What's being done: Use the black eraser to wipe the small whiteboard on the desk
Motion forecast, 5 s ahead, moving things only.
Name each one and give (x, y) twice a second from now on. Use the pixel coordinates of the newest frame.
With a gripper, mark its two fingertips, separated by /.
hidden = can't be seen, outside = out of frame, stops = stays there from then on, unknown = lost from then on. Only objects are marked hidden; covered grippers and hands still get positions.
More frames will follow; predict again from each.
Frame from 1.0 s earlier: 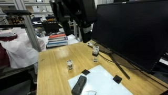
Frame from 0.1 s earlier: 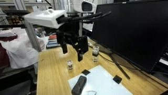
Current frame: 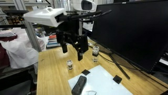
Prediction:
black eraser: (79, 85) (79, 85) (79, 85) (79, 85) (79, 85) (79, 85) (79, 85) (79, 85) (81, 86) (82, 86) (84, 87)
gripper: (81, 59)/(66, 53) (82, 66)/(68, 59) (81, 77)/(69, 71) (83, 77)/(71, 71) (87, 85)/(75, 79) (88, 86)/(75, 82) (85, 85)/(73, 81) (86, 86)/(74, 82) (86, 87)/(79, 84) (88, 86)/(81, 83) (88, 87)/(82, 84)

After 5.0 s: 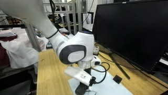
black eraser: (84, 87) (88, 92) hidden hidden (95, 91) (90, 85) (90, 85) (84, 83) (80, 81) (78, 79) (77, 79)
gripper: (88, 87)/(82, 84) (94, 93)/(87, 89) outside outside (99, 93)/(93, 89) (94, 84)/(88, 82) (94, 84)/(87, 82) (87, 82)/(81, 80) (82, 79)/(76, 77) (81, 78)/(75, 76) (80, 79)/(71, 74)

